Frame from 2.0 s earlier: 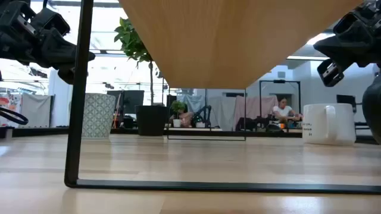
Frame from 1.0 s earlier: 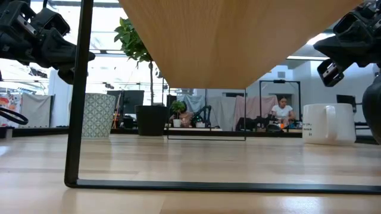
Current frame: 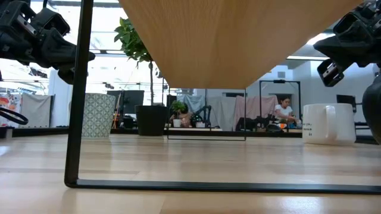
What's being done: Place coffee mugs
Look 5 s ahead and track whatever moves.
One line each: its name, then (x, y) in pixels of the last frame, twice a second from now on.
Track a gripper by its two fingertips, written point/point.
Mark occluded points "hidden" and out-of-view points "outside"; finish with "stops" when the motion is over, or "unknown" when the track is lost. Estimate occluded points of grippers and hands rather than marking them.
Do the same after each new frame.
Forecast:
green patterned mug: (95, 115) (95, 115) (95, 115) (95, 115) (95, 115) (95, 115) (96, 107) (114, 51) hidden hidden hidden
robot's left gripper: (94, 56)/(94, 56) (95, 54)/(95, 54) (111, 2)/(111, 0) (110, 31)/(117, 24) (97, 73)/(108, 69) (104, 96)/(115, 94) (103, 111)/(106, 111) (114, 32)/(114, 32) outside (182, 25)/(182, 25) (186, 22)/(186, 22)

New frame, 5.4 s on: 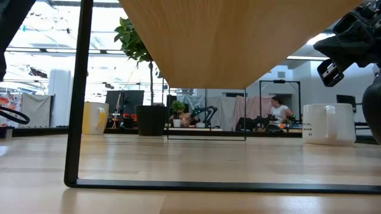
robot's left gripper: (183, 31)/(183, 31) (183, 35)/(183, 35) (184, 37)/(184, 36) (184, 37)/(184, 36) (188, 38)/(188, 34) outside outside outside outside outside outside
robot's right gripper: (315, 52)/(314, 55) (315, 52)/(314, 55) (315, 52)/(314, 55) (315, 53)/(314, 55) (315, 53)/(314, 55) (315, 53)/(314, 55) (315, 52)/(314, 55) (315, 52)/(314, 55) (304, 17)/(303, 19) (310, 4)/(309, 7) (279, 37)/(284, 45)

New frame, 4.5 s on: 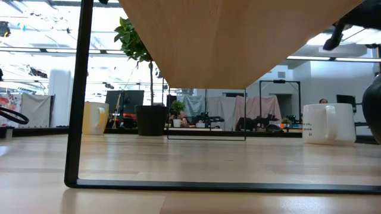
white mug with lettering: (329, 124) (329, 124) (329, 124) (325, 115) (315, 94) hidden hidden hidden hidden hidden hidden
robot's right gripper: (310, 4)/(309, 7) (279, 37)/(284, 45) (304, 89)/(319, 95) (301, 122)/(317, 122) (300, 106)/(302, 107) (248, 17)/(249, 18) (236, 43)/(236, 44) (226, 45)/(228, 49) (229, 26)/(233, 37) (269, 15)/(272, 25) outside/(264, 7)

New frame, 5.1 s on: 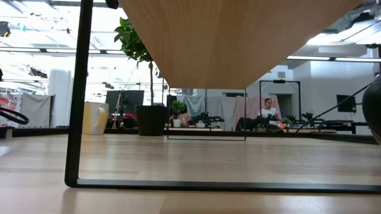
robot's right gripper: outside/(263, 5) outside/(263, 6) (369, 24)/(375, 42) outside outside outside (277, 4)/(278, 6) (267, 24)/(268, 26) (263, 25)/(266, 27) (258, 22)/(263, 27) (245, 21)/(256, 31)

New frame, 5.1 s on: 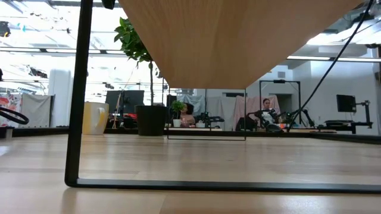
robot's left gripper: outside outside outside outside outside outside outside outside outside outside (98, 71)/(105, 69)
robot's right gripper: (242, 15)/(252, 26) outside/(269, 6) outside (295, 6)/(295, 6) (262, 23)/(262, 23) outside outside outside outside stops

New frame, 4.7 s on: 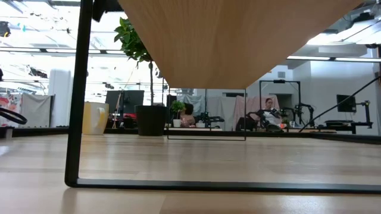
yellow and white mug: (93, 118) (93, 118) (93, 118) (93, 118) (91, 118) (83, 117) hidden hidden hidden hidden hidden
robot's left gripper: (138, 12)/(142, 4) (91, 86)/(100, 85) (95, 93)/(99, 95) (91, 96)/(92, 99) (90, 104)/(90, 108) (82, 106)/(82, 106) (80, 80)/(80, 80) outside outside outside outside

